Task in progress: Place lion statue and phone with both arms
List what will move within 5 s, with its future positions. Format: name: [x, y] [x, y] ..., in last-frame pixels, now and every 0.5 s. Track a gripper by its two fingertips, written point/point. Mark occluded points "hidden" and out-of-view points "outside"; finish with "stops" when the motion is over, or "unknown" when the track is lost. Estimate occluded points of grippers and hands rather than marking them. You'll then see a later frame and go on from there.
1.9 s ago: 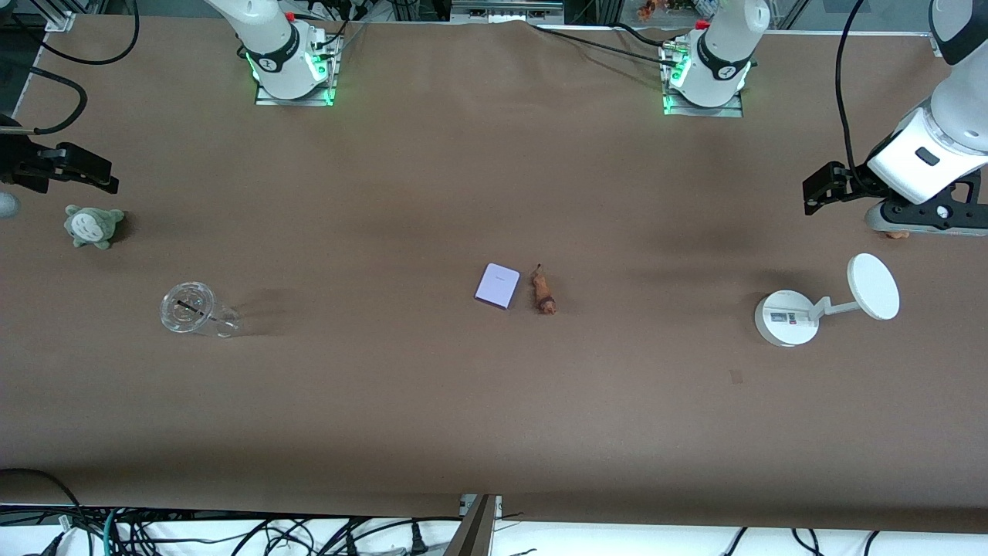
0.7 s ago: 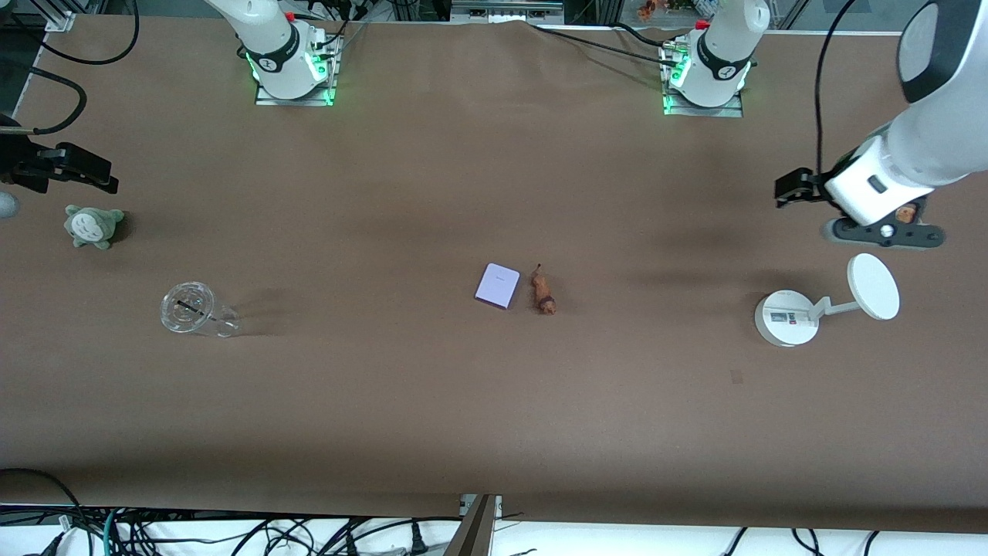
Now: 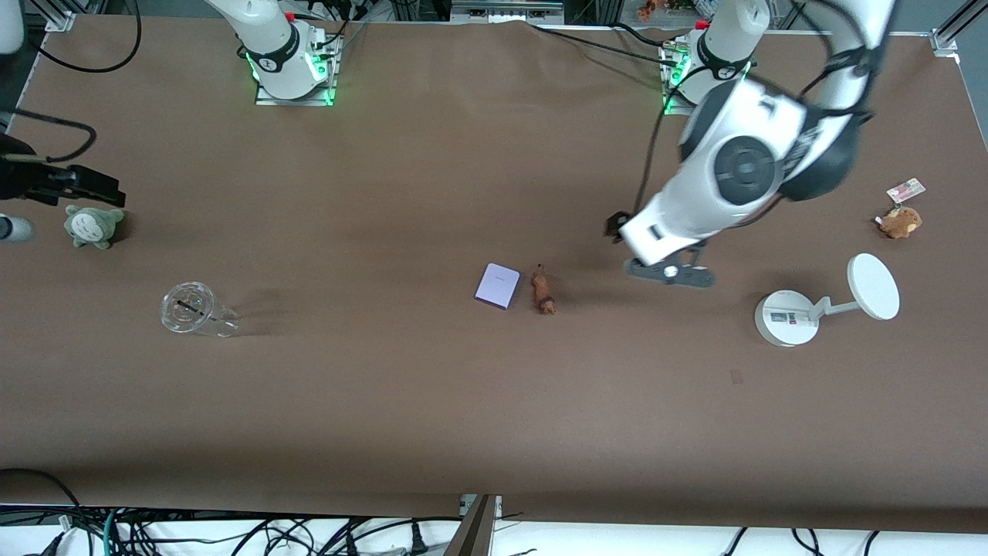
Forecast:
brown lion statue: [543, 290] [543, 290] hidden hidden hidden hidden hidden hidden hidden hidden [739, 304]
robot's left gripper: [619, 237]/[668, 246] [537, 278]/[580, 282] [520, 297]/[560, 301] [522, 300]/[556, 303] [543, 295]/[559, 296] [648, 297]/[666, 297] [728, 294]/[747, 294] [735, 302]/[753, 302] [729, 308]/[746, 309] [728, 312]/[744, 313] [719, 312]/[752, 315]
robot's right gripper: [60, 200]/[121, 201] [117, 233]/[173, 230] [193, 282]/[244, 275] [281, 301]/[327, 303] [334, 296]/[378, 302] [392, 286]/[433, 297] [458, 272]/[496, 285] [481, 265]/[518, 277] stops

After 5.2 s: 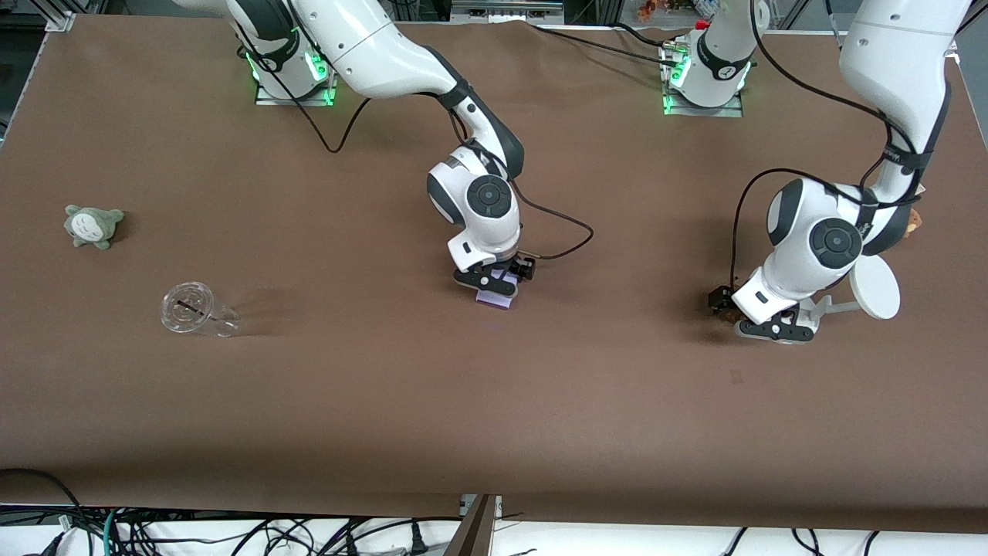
lavender folded phone: [497, 284] [462, 305] [410, 323] [334, 335] [294, 334] [293, 324] stops
robot's left gripper: [716, 311]/[758, 316] [745, 285]/[795, 290] [816, 262]/[881, 263] [827, 247]/[894, 248] [818, 246]/[883, 247] [811, 244]/[874, 246] [807, 224]/[868, 224] stops
robot's right gripper: [487, 269]/[519, 278] [471, 286]/[505, 294] [378, 314]/[416, 318] [294, 329]/[332, 333] [277, 313]/[313, 315] [273, 306]/[308, 306] [246, 320]/[291, 317] [162, 300]/[216, 294] [114, 251]/[169, 249] [88, 189]/[149, 186] [77, 167]/[138, 165]

